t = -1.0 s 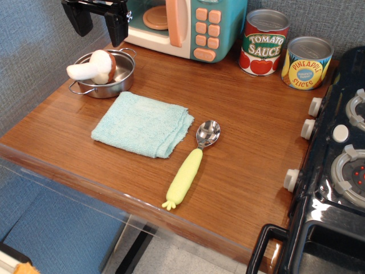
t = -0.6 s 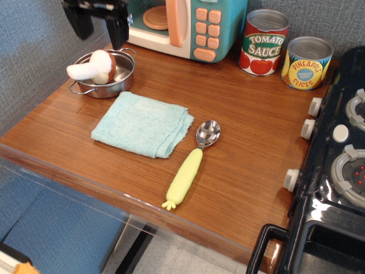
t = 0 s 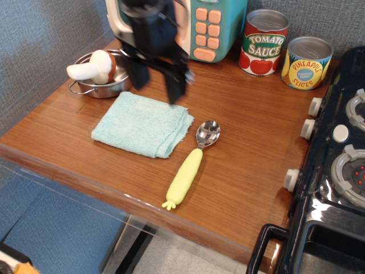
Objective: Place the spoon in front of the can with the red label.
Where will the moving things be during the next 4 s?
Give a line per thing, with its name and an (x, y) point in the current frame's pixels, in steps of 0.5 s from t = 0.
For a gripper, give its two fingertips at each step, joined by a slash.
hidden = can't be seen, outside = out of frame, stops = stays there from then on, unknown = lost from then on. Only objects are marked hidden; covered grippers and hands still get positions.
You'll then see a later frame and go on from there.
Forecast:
spoon with yellow-green handle: (192, 164) (192, 164) (192, 164) (192, 164) (191, 126) (221, 93) (234, 99) stops
black robot gripper: (139, 89)/(173, 103) (157, 158)/(194, 183) (149, 187)/(186, 212) (160, 193)/(183, 207) (160, 152)/(182, 163) (196, 119)/(216, 126) (209, 121)/(228, 128) (206, 116)/(240, 130) (207, 82)/(244, 97)

